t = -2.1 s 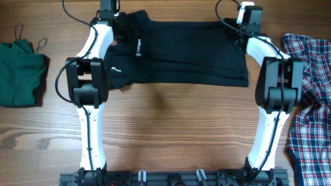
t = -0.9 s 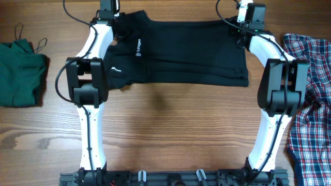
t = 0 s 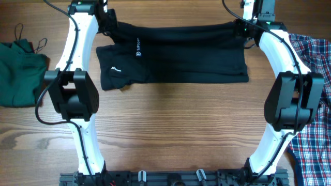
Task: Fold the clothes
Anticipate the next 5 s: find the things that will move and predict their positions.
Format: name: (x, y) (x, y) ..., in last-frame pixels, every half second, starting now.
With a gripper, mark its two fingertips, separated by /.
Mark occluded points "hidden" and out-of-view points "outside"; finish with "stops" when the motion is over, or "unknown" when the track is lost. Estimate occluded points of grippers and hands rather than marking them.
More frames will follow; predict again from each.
black t-shirt: (172, 55) (170, 62) (169, 64) stops
robot's left gripper: (108, 26)/(108, 26) (109, 42)/(109, 42) (109, 44)/(109, 44) (109, 52)/(109, 52) (106, 65)/(106, 65) (106, 66)/(106, 66) (107, 41)/(112, 39) (123, 56)/(124, 55) (122, 54)/(124, 54) (121, 54)/(125, 53) (111, 55)/(133, 52)
robot's right gripper: (240, 26)/(240, 26) (238, 48)/(238, 48) (238, 54)/(238, 54) (239, 57)/(239, 57) (240, 69)/(240, 69) (238, 56)/(256, 56) (237, 45)/(237, 45) (215, 60)/(215, 60) (219, 83)/(219, 83) (241, 79)/(241, 79) (246, 70)/(250, 72)

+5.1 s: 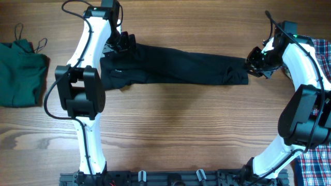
robot's left gripper: (111, 56)/(133, 51) (112, 55)/(132, 51) (112, 55)/(132, 51) (118, 61)/(122, 60) (116, 73)/(116, 73) (95, 73)/(95, 73) (71, 63)/(93, 50) (104, 44)/(128, 37) (108, 56)/(131, 52) (108, 57)/(131, 52) (101, 57)/(124, 52)
robot's right gripper: (243, 67)/(246, 70) (220, 59)/(223, 59) (242, 86)/(244, 87) (233, 65)/(233, 65) (229, 73)/(230, 73) (227, 72)/(232, 73) (217, 69)/(236, 72) (230, 56)/(255, 59) (234, 67)/(257, 70) (226, 72)/(240, 71) (237, 71)/(238, 71)

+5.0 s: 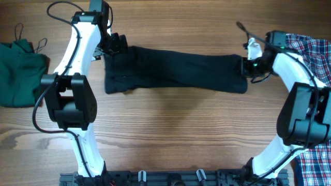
black t-shirt: (172, 70) (175, 70) (178, 69) stops
robot's left gripper: (101, 57)/(124, 52) (94, 56)/(117, 49) (89, 57)/(112, 49) (89, 58)/(112, 51) (90, 59)/(113, 52) (91, 59)/(114, 52) (91, 59)/(114, 52) (98, 58)/(120, 50) (101, 58)/(123, 50) stops
robot's right gripper: (237, 71)/(238, 71) (268, 62)/(269, 62) (204, 59)/(205, 59) (187, 56)/(197, 55) (200, 54)/(210, 54) (186, 68)/(195, 71) (177, 68)/(188, 67) (181, 73)/(192, 83) (181, 76)/(183, 80) (183, 79)/(183, 79) (184, 91)/(184, 91)

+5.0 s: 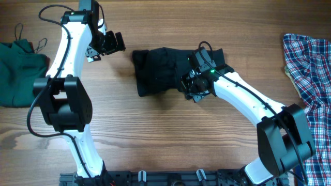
robot's right gripper: (183, 90)/(183, 90) (179, 84)/(187, 91) (205, 70)/(205, 70) (215, 81)/(216, 81) (202, 43)/(209, 46) (187, 54)/(197, 59) (177, 62)/(190, 71) (182, 69)/(183, 69) (182, 54)/(182, 55) (164, 37)/(183, 43) (189, 63)/(189, 63)

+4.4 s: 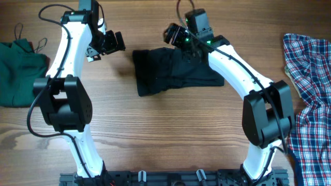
black t-shirt: (177, 69) (177, 69) (178, 69) (182, 69) (186, 68) (202, 63) (203, 63) (199, 64) stops
robot's left gripper: (101, 57)/(123, 50) (101, 57)/(123, 49) (101, 56)/(123, 48) (101, 56)/(123, 49) (101, 56)/(123, 48) (101, 55)/(123, 47) (101, 55)/(123, 47) (101, 54)/(123, 46) (168, 53)/(189, 52) (176, 69)/(192, 66) (175, 63)/(188, 61)
robot's right gripper: (166, 34)/(185, 43) (189, 62)/(189, 62) (205, 35)/(220, 35) (214, 69)/(228, 69) (229, 68)/(229, 68) (254, 51)/(254, 51) (203, 53)/(203, 52) (175, 64)/(193, 51) (241, 48)/(267, 52) (250, 48)/(277, 54) (250, 48)/(277, 54)

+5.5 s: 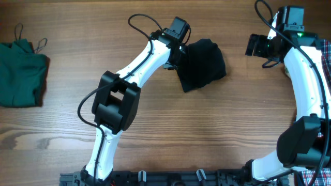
black t-shirt: (200, 64) (197, 63) (198, 64) (195, 65) (194, 66) stops
robot's left gripper: (178, 65)/(187, 63) (179, 50)/(181, 50) (189, 45)/(189, 45) (180, 67)/(180, 67) (204, 53)/(206, 54) (210, 74)/(215, 75) (198, 47)/(204, 48) (192, 38)/(199, 39) (184, 77)/(193, 79) (183, 58)/(203, 67) (197, 65)/(207, 86)

